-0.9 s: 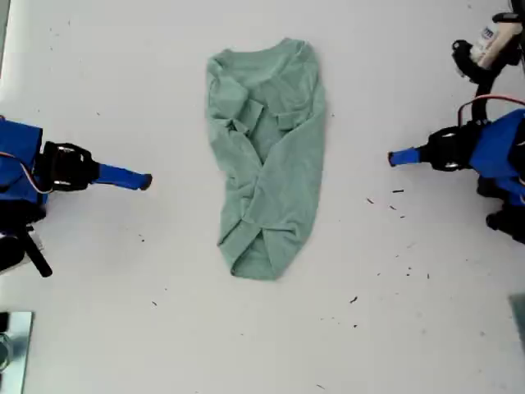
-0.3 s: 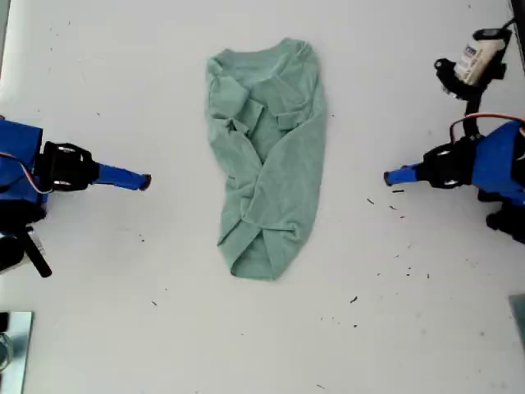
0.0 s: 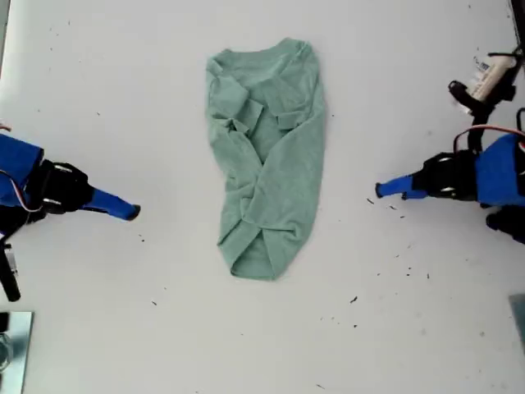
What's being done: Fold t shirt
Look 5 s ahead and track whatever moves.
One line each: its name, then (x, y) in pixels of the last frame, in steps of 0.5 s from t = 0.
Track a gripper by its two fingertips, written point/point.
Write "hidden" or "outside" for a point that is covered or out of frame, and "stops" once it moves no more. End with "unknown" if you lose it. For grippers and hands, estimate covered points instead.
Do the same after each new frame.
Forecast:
green t-shirt: (267, 153) (267, 153) (267, 153) (267, 153) (267, 153) (269, 149) (267, 190) (262, 175) (262, 161) stops
robot's left gripper: (136, 215)/(136, 215) (121, 215)/(121, 215) (159, 239)/(156, 239) (190, 255)/(160, 244) (226, 250)/(198, 241) (242, 247)/(241, 246) (248, 302)/(248, 302) (254, 265)/(254, 265) (235, 108)/(208, 110) (147, 122)/(130, 130) (149, 208)/(140, 211)
robot's right gripper: (393, 191)/(410, 194) (385, 195)/(387, 195) (349, 214)/(355, 213) (331, 225)/(373, 213) (304, 236)/(336, 222) (297, 236)/(301, 234) (302, 268)/(305, 266) (280, 219)/(284, 217) (318, 71)/(360, 72) (416, 91)/(441, 96) (395, 172)/(409, 176)

